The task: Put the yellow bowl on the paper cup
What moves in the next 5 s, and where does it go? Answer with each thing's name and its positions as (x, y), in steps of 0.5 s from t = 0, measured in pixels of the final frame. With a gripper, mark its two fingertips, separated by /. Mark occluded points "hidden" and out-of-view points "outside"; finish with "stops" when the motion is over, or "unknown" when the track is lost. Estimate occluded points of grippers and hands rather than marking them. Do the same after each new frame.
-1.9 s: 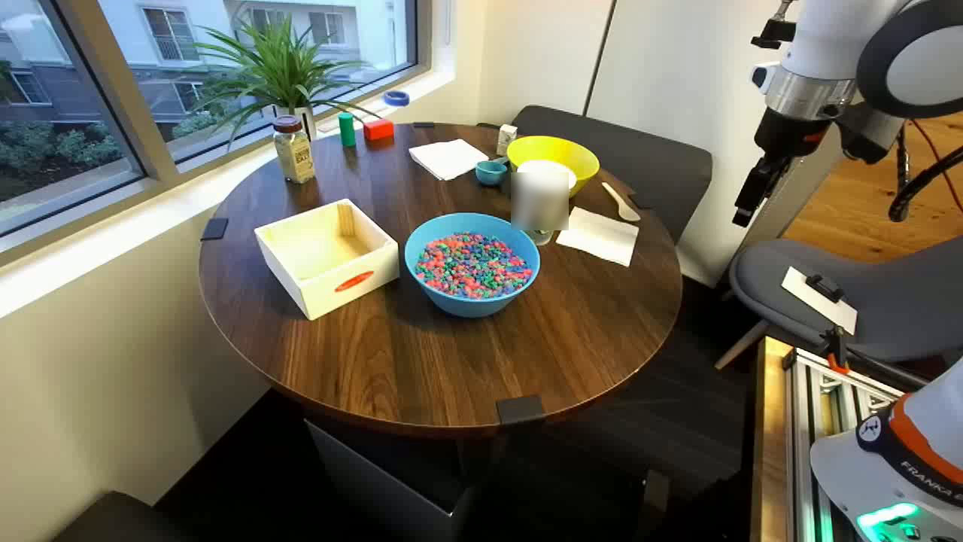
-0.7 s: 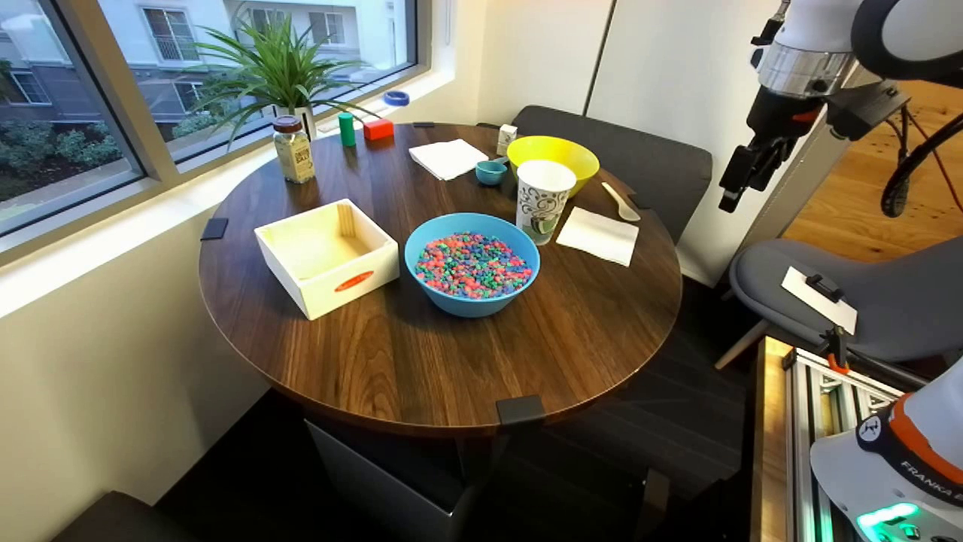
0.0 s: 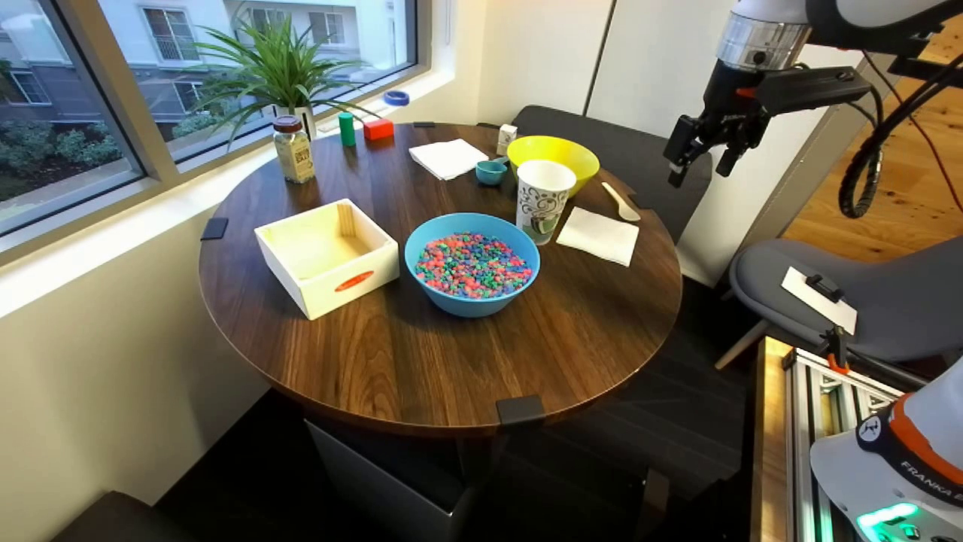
gripper: (721, 173)/(677, 185) (717, 173)/(673, 185) (717, 173)/(673, 184) (701, 156)/(658, 166) (665, 151)/(622, 150) (657, 166)/(613, 162) (642, 164)/(599, 159) (629, 171)/(587, 166) (616, 176)/(578, 168) (597, 176)/(584, 173) (588, 166)/(585, 165)

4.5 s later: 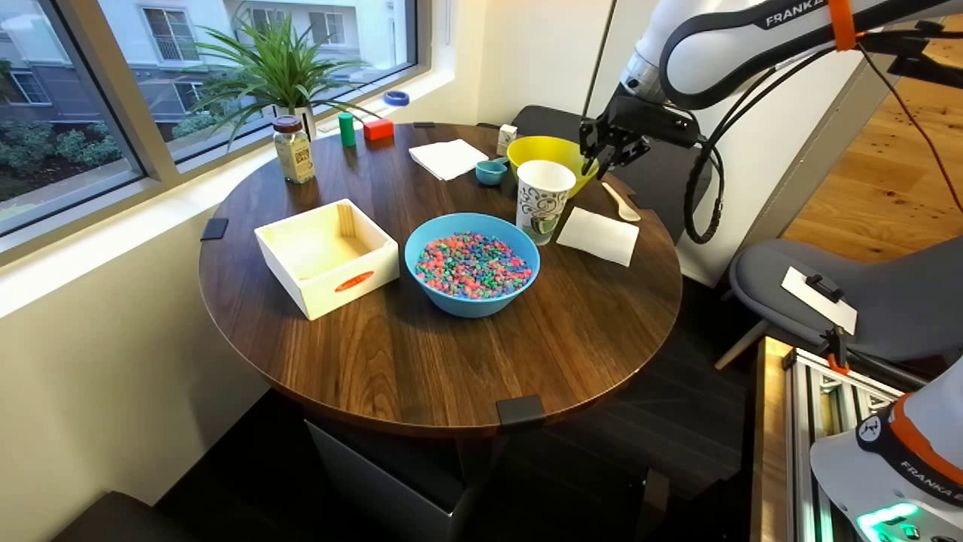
yellow bowl: (552, 166) (548, 157) (543, 148) (539, 137) (543, 102) (550, 87) (564, 94) (576, 111) (581, 129) (571, 133) (557, 148)
gripper: (598, 176)/(584, 172) (589, 167)/(585, 166) (583, 157)/(580, 156) (581, 140)/(578, 139) (586, 101)/(584, 100) (595, 90)/(592, 88) (615, 93)/(613, 92) (631, 111)/(628, 110) (630, 131)/(627, 129) (617, 137)/(615, 135) (605, 149)/(602, 147)

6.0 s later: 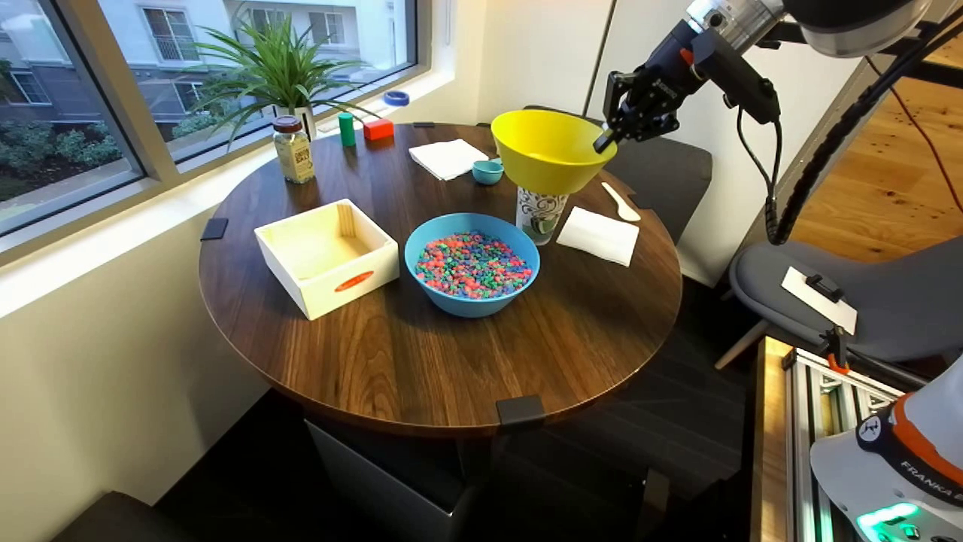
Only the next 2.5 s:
gripper: (600, 153)/(598, 151) (601, 152)/(598, 151) (609, 156)/(591, 146) (625, 149)/(585, 125) (640, 107)/(598, 79) (654, 89)/(611, 59)

